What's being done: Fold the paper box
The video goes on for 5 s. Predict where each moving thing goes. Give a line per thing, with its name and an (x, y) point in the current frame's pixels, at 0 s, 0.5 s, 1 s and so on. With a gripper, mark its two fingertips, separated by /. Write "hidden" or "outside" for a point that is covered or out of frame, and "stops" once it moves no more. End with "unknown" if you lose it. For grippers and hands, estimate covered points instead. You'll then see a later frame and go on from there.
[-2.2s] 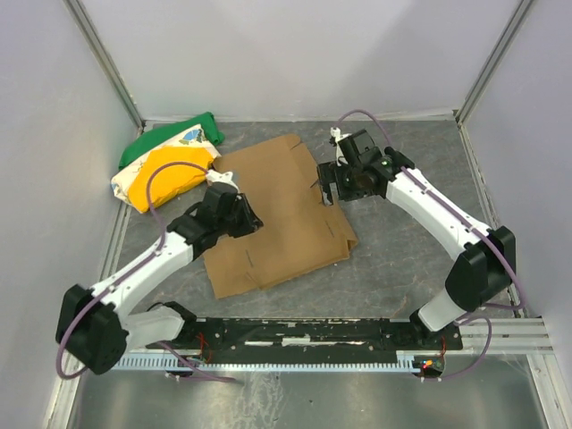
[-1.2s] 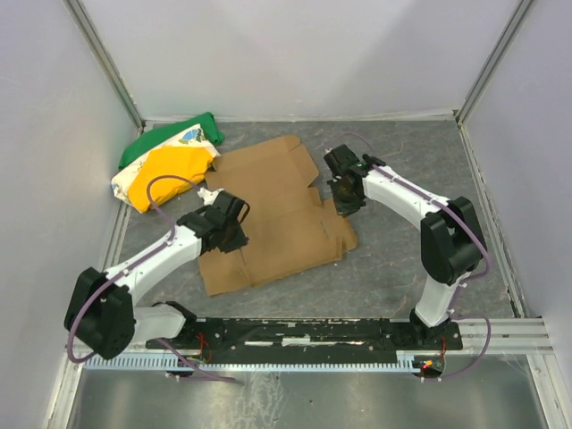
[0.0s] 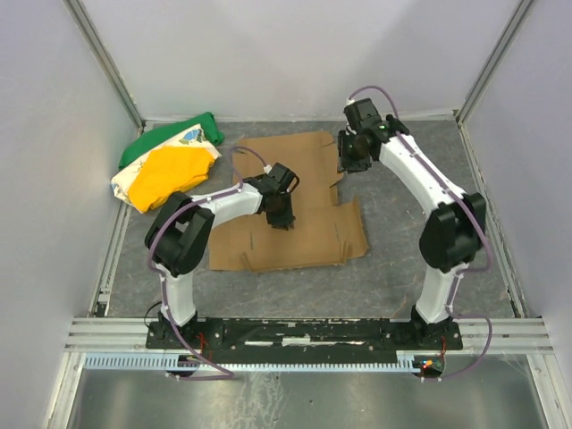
brown cardboard box: (289, 206) (290, 205) (292, 205) (294, 205) (305, 208) (314, 210) (311, 214) (305, 217) (302, 221) stops
robot's left gripper: (287, 228)/(293, 228) (291, 228)/(296, 227) (291, 228)/(297, 227) (293, 227)/(298, 226) (299, 226)/(304, 225) (303, 225)/(308, 224) (287, 218)/(301, 221) (296, 207)/(303, 218) (300, 198)/(305, 212) (305, 208)/(308, 222) (306, 205)/(308, 219)
robot's right gripper: (339, 170)/(349, 171) (333, 180)/(345, 180) (335, 186)/(346, 185) (338, 185)/(338, 185) (350, 202)/(350, 202) (352, 228)/(352, 228) (349, 228)/(349, 228) (344, 230)/(344, 230) (342, 235)/(342, 235) (342, 238)/(342, 238) (342, 240)/(342, 240)

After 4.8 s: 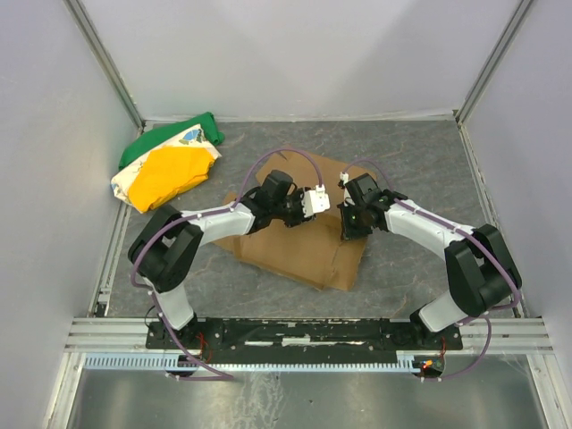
brown cardboard box: (300, 222) (301, 222) (301, 222) (301, 223) (305, 219) (309, 216) (311, 216) (310, 216) (308, 216) stops
robot's left gripper: (307, 205)/(309, 219) (306, 204)/(308, 218) (307, 199)/(308, 213) (307, 209)/(307, 209) (311, 203)/(311, 203) stops
robot's right gripper: (342, 240)/(342, 240) (342, 240)/(342, 240) (342, 240)/(342, 240) (344, 241)/(344, 241) (340, 228)/(362, 226) (382, 216)/(405, 222) (390, 226)/(405, 240) (390, 226)/(398, 239) (368, 218)/(376, 231) (359, 217)/(366, 230) (354, 214)/(362, 227)

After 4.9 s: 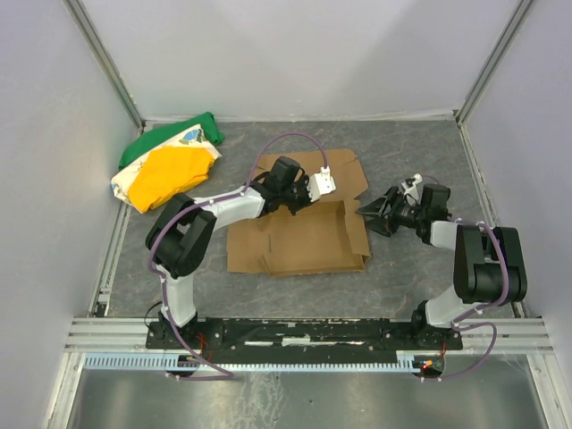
robot's left gripper: (310, 203)/(310, 203) (310, 203)/(310, 203) (310, 203)/(310, 203) (311, 203)/(311, 203) (311, 203)/(311, 204) (304, 198)/(314, 222) (315, 206)/(323, 237) (317, 249)/(322, 279) (322, 254)/(326, 283) (323, 256)/(331, 284) (323, 252)/(335, 276)
robot's right gripper: (357, 211)/(363, 224) (349, 221)/(362, 230) (351, 230)/(369, 237) (346, 232)/(365, 239) stops

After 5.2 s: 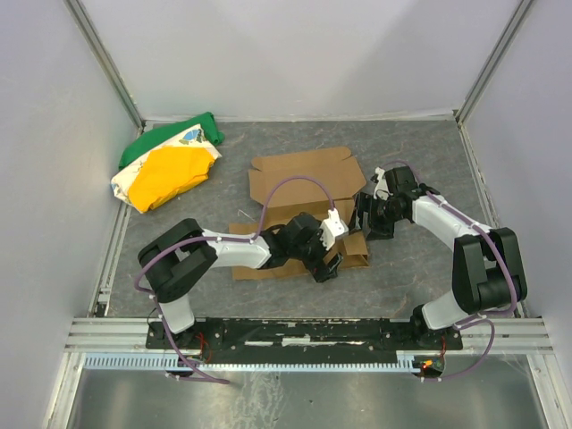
robot's left gripper: (323, 252)/(337, 275) (321, 249)/(338, 268) (317, 245)/(336, 259) (318, 245)/(337, 259) (318, 245)/(337, 259) (318, 246)/(337, 260) (318, 246)/(337, 260) (319, 248)/(338, 262) (316, 250)/(335, 264) (305, 236)/(325, 252) (258, 197)/(259, 197)
robot's right gripper: (345, 232)/(366, 239) (345, 230)/(366, 236) (345, 232)/(366, 238) (347, 226)/(362, 229) (347, 228)/(363, 230) (355, 226)/(359, 226) (360, 227)/(362, 227) (362, 224)/(364, 224) (360, 230)/(367, 229) (359, 214)/(373, 214) (366, 222)/(366, 222)

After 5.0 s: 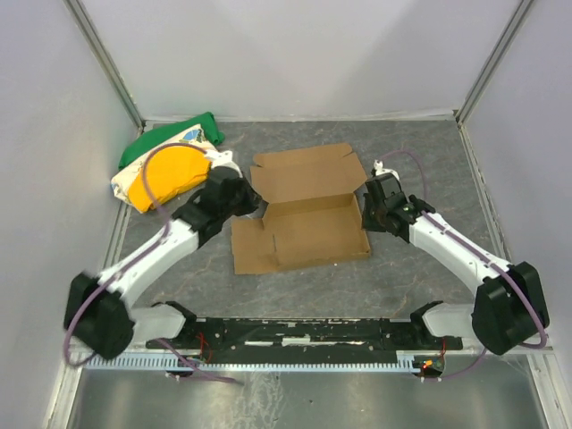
robot's left gripper: (258, 199)/(260, 198) (256, 222)/(260, 220) (264, 221)/(268, 219) (223, 224)/(250, 213) (219, 250)/(244, 239) (249, 245)/(249, 245) (259, 231)/(259, 231) (263, 231)/(274, 228) (262, 230)/(274, 226) (262, 232)/(276, 229) (263, 234)/(277, 231)
robot's right gripper: (366, 223)/(366, 223) (369, 220)/(373, 220) (366, 219)/(373, 220) (360, 221)/(373, 222) (357, 229)/(370, 229) (362, 231)/(363, 231) (363, 234)/(364, 234) (356, 238)/(357, 238) stops

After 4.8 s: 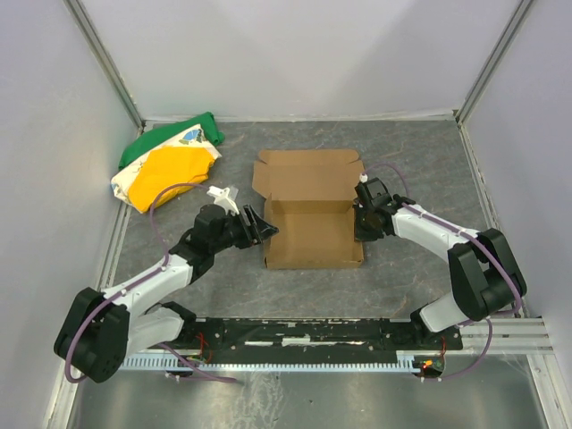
robot's left gripper: (263, 233)/(277, 230) (261, 236)/(276, 232) (262, 232)/(279, 228) (263, 245)/(276, 239) (263, 239)/(275, 233) (264, 246)/(277, 238) (263, 226)/(277, 224) (263, 240)/(270, 241) (259, 236)/(265, 237) (250, 229)/(273, 233) (232, 187)/(256, 181)
robot's right gripper: (355, 239)/(356, 239) (355, 239)/(356, 240) (355, 240)/(356, 240) (355, 240)/(356, 240) (355, 240)/(356, 240) (354, 240)/(355, 240) (353, 240)/(354, 240) (353, 240)/(354, 240) (353, 239)/(354, 240) (353, 241)/(366, 242) (364, 181)/(379, 185)

